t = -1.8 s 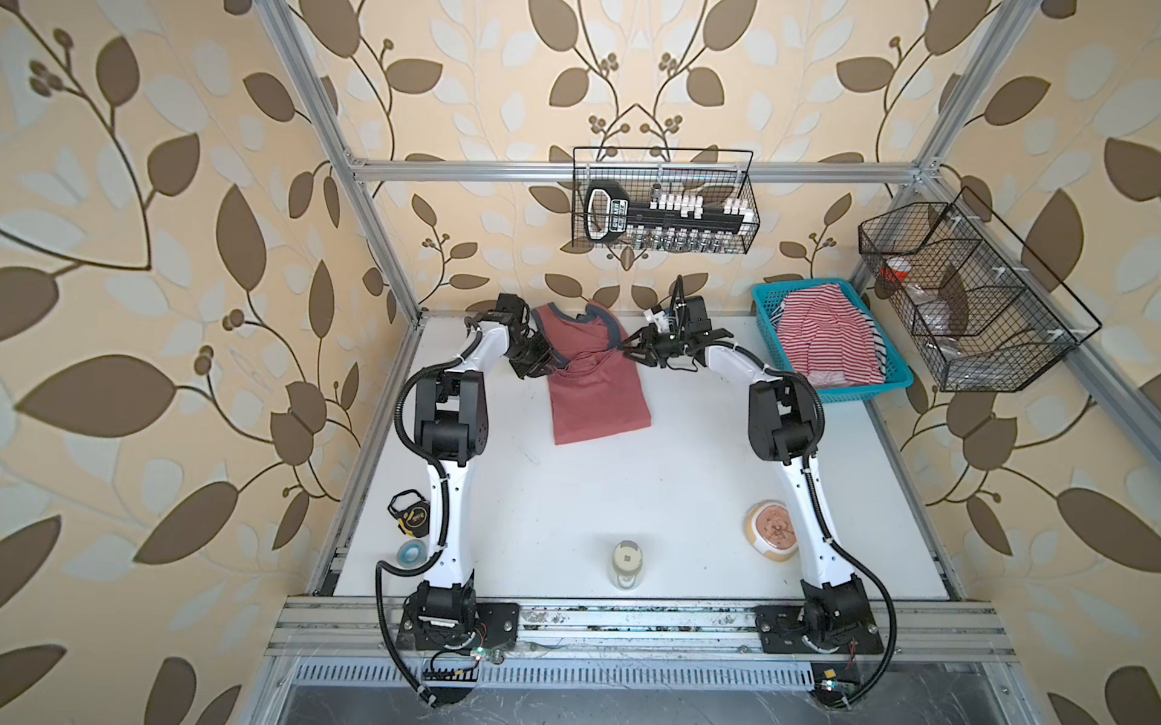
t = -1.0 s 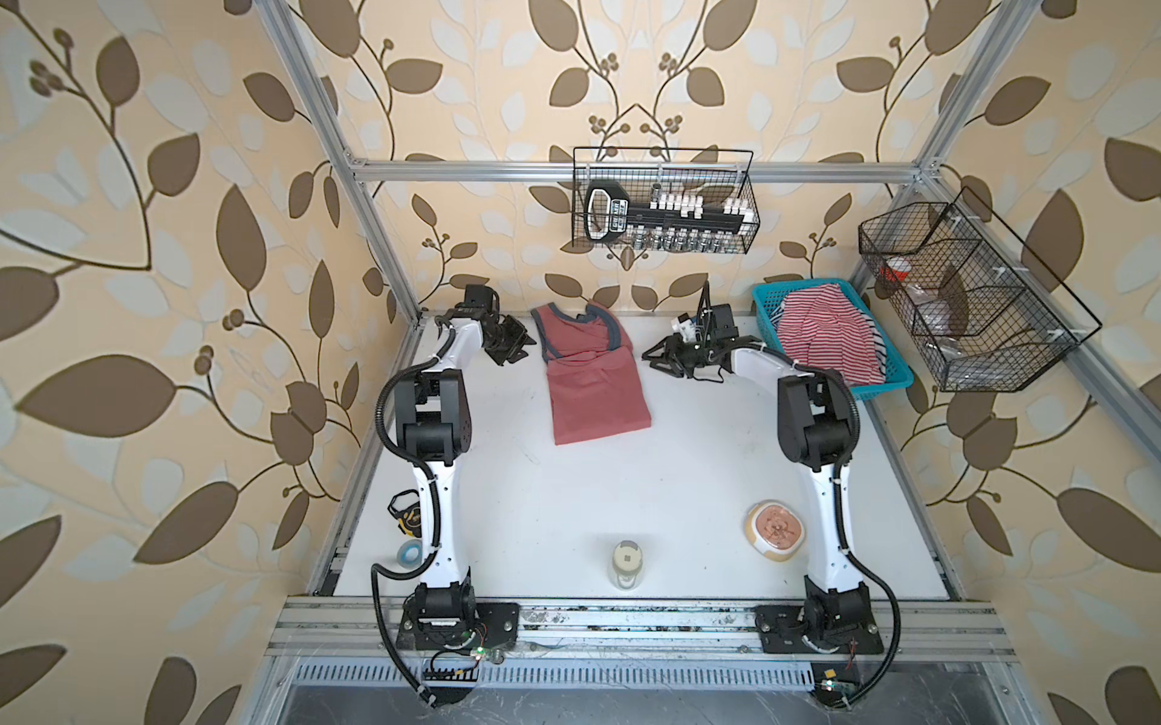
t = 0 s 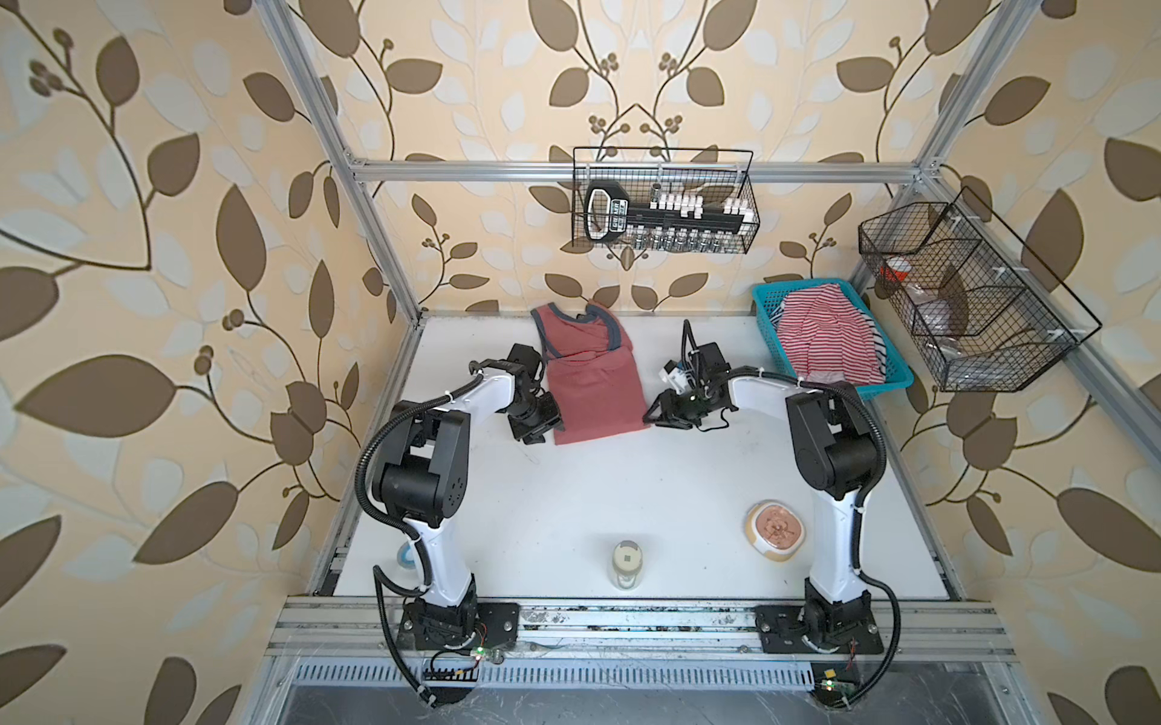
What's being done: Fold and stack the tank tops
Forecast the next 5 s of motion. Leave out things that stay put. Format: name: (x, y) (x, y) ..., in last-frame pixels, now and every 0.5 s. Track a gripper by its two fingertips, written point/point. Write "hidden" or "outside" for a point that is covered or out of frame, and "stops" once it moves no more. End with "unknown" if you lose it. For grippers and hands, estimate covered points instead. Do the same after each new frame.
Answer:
dark red tank top with logo: (591, 377) (591, 377) (593, 390) (595, 403) (593, 412) (591, 420) (592, 412) (594, 404) (595, 395) (593, 388) (591, 382)
robot's left gripper: (546, 440)/(563, 430) (550, 443)/(567, 432) (559, 443)/(568, 436) (562, 467)/(563, 467) (550, 478)/(550, 477) (542, 471)/(543, 471) (545, 425)/(545, 425) (545, 393)/(545, 393) (546, 378)/(546, 378) (549, 365)/(549, 365) (540, 354)/(549, 345)
robot's right gripper: (645, 420)/(656, 424) (642, 419)/(652, 422) (642, 423)/(645, 424) (648, 452)/(648, 452) (646, 468)/(647, 468) (643, 446)/(644, 446) (639, 417)/(639, 417) (631, 377)/(632, 377) (624, 357)/(624, 357) (622, 355)/(622, 355) (622, 345)/(627, 353)

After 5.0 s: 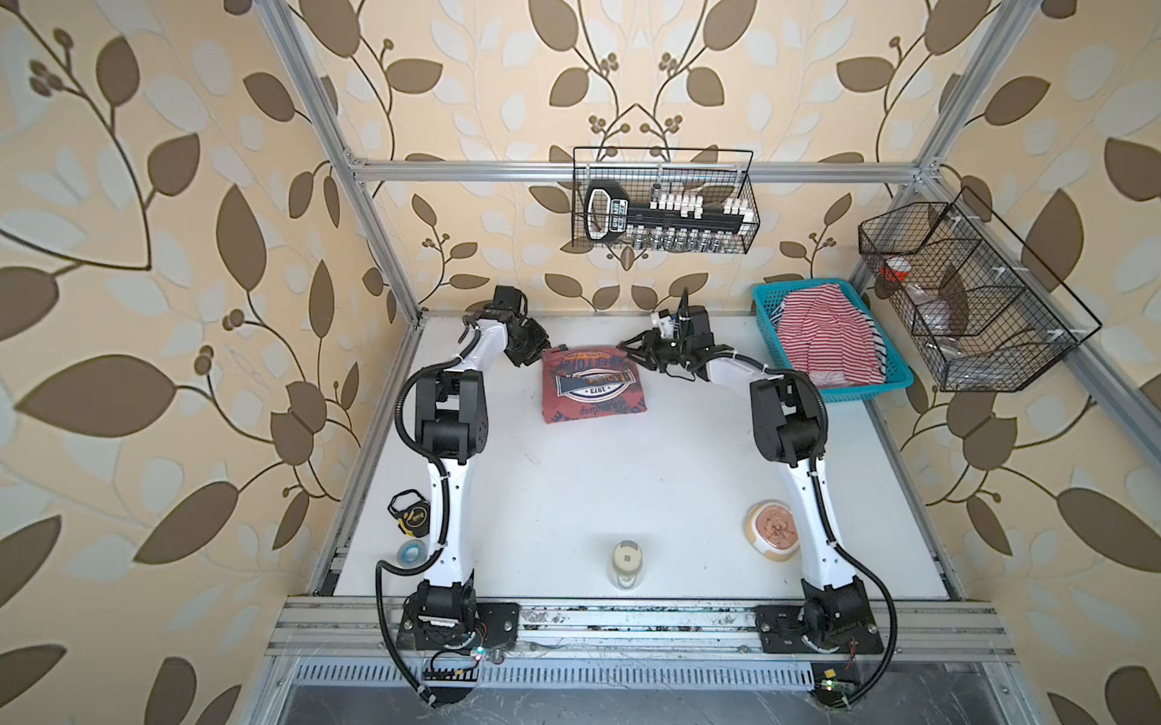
robot's left gripper: (540, 354)/(549, 345) (549, 329)/(560, 320) (589, 368)/(598, 359) (592, 356)/(601, 346) (559, 343)/(569, 332) (580, 403)/(594, 394) (572, 419)/(586, 411) (551, 385)/(573, 375) (531, 387)/(554, 373) (551, 384)/(570, 371) (560, 383)/(561, 382)
robot's right gripper: (622, 345)/(627, 353) (629, 332)/(634, 339) (615, 394)/(619, 397) (619, 404)/(623, 406) (621, 404)/(626, 408) (613, 357)/(617, 361) (617, 352)/(620, 358) (635, 350)/(638, 359) (646, 382)/(651, 390) (648, 398)/(655, 407) (652, 407)/(659, 416)

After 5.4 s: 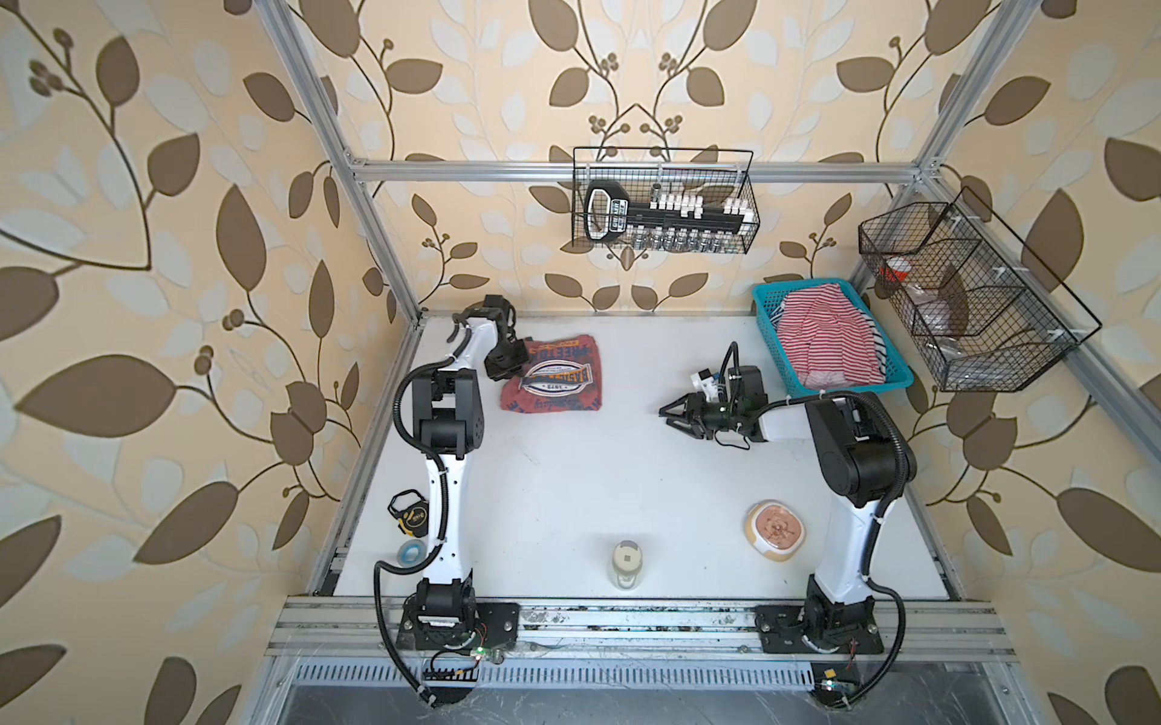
dark red tank top with logo: (553, 375) (523, 368) (493, 360) (477, 355) (471, 353) stops
robot's left gripper: (518, 375)/(519, 375) (472, 367)/(474, 367) (451, 359)/(453, 359) (439, 353)/(441, 353) (430, 348)/(440, 347) (412, 344)/(440, 338) (419, 289)/(446, 276) (545, 324)/(569, 315) (572, 334)/(595, 326) (572, 340)/(596, 332) (571, 346)/(595, 338)
robot's right gripper: (660, 412)/(667, 422) (660, 412)/(666, 421) (657, 419)/(664, 427) (646, 419)/(653, 427) (642, 417)/(650, 426) (639, 419)/(647, 428) (703, 355)/(714, 362) (788, 320)/(804, 326) (798, 343)/(819, 350) (808, 361)/(809, 361) (819, 340)/(820, 340)

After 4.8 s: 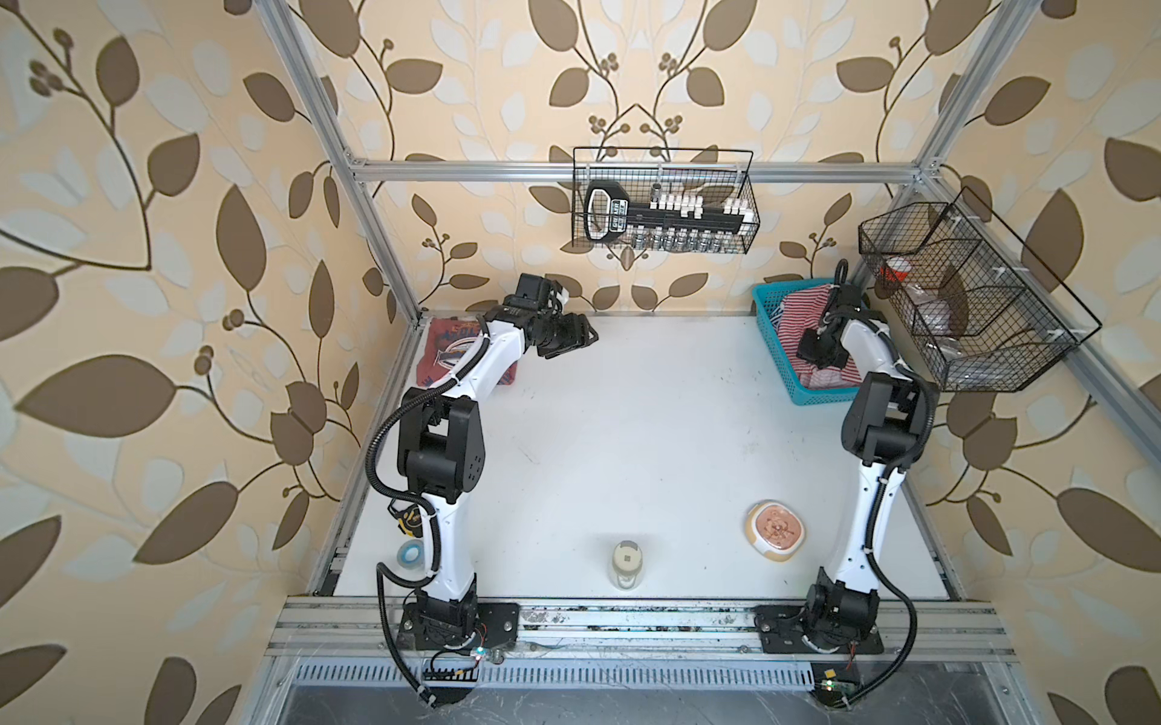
red and white striped tank top: (827, 339) (815, 328) (762, 312) (698, 386) (671, 406) stops
robot's left gripper: (572, 345)/(596, 336) (572, 341)/(596, 334) (563, 332)/(590, 324) (540, 339)/(570, 332) (548, 382)/(574, 376) (574, 425)/(600, 423) (571, 427)/(598, 424) stops
robot's right gripper: (810, 359)/(811, 359) (817, 305)/(818, 305) (764, 255)/(765, 255) (634, 369)/(635, 369) (619, 390)/(633, 388) (676, 476)/(682, 476) (663, 445)/(671, 445) (661, 437)/(674, 438) (654, 442)/(669, 440) (660, 439)/(664, 438) (671, 426)/(671, 426)

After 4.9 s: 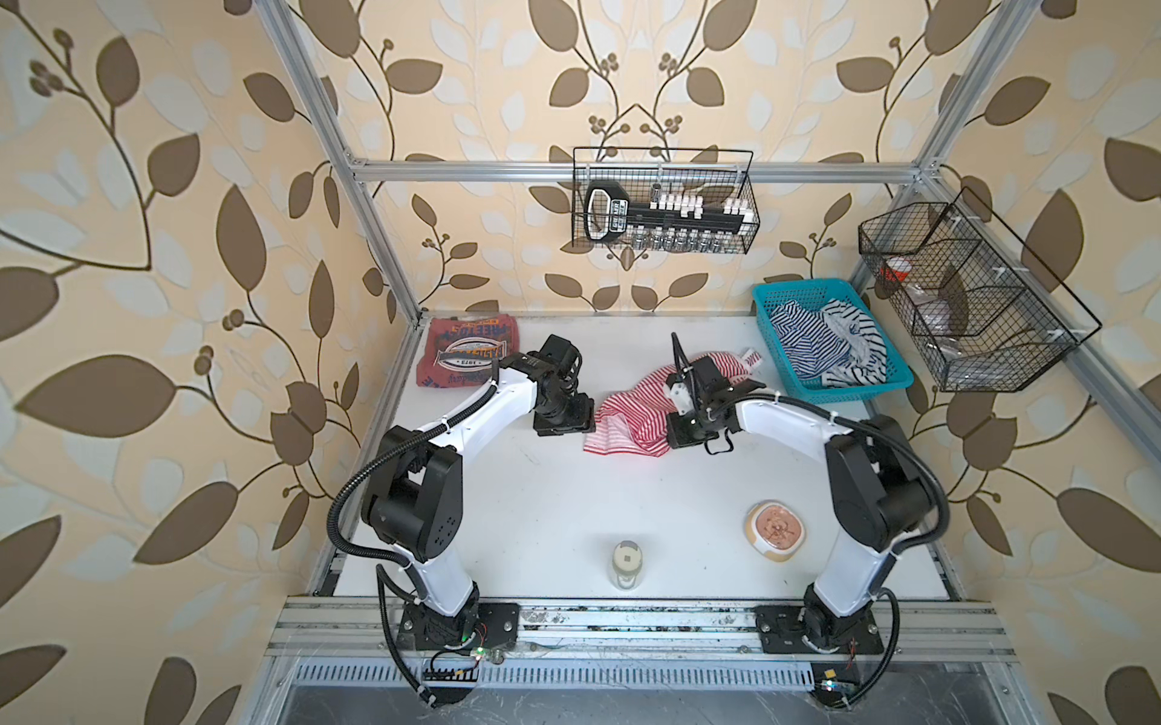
red and white striped tank top: (666, 404) (673, 415) (680, 400) (690, 383) (690, 384) (691, 386) (691, 386) (691, 386) (687, 381) (668, 358) (649, 335)
robot's left gripper: (565, 431)/(594, 429) (565, 420)/(594, 417) (565, 444)/(595, 440) (581, 432)/(608, 425) (582, 401)/(604, 387) (587, 388)/(607, 374) (590, 383)/(607, 367) (594, 379)/(606, 365) (611, 374)/(612, 373) (572, 308)/(573, 308) (569, 260)/(569, 260)
robot's right gripper: (668, 440)/(668, 440) (684, 382)/(685, 382) (680, 361)/(681, 361) (707, 346)/(708, 347) (704, 357)/(704, 357) (708, 364)/(709, 364) (708, 367)/(708, 367) (708, 367)/(708, 367) (707, 371)/(707, 371) (717, 335)/(717, 335) (718, 332)/(718, 332)

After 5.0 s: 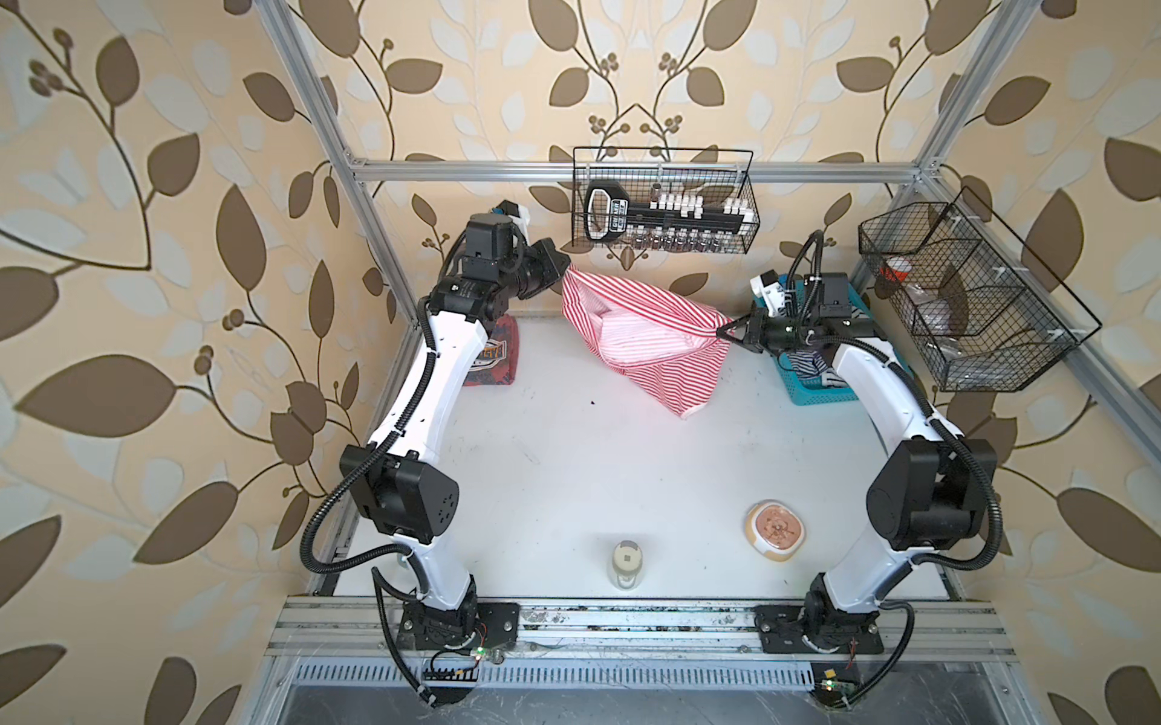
red and white striped tank top: (649, 335) (651, 386) (652, 406) stops
robot's left gripper: (569, 260)/(569, 260) (614, 399)/(614, 399) (594, 408)/(613, 404) (563, 425)/(587, 420) (551, 427)/(574, 415) (556, 432)/(578, 419) (558, 432)/(581, 418) (558, 434)/(582, 419) (565, 440)/(584, 425) (571, 432)/(584, 422) (578, 435)/(590, 424)
robot's right gripper: (718, 332)/(718, 332) (708, 428)/(713, 432) (715, 393)/(728, 400) (721, 426)/(728, 429) (716, 419)/(724, 425) (714, 419)/(722, 425) (704, 420)/(713, 427) stops

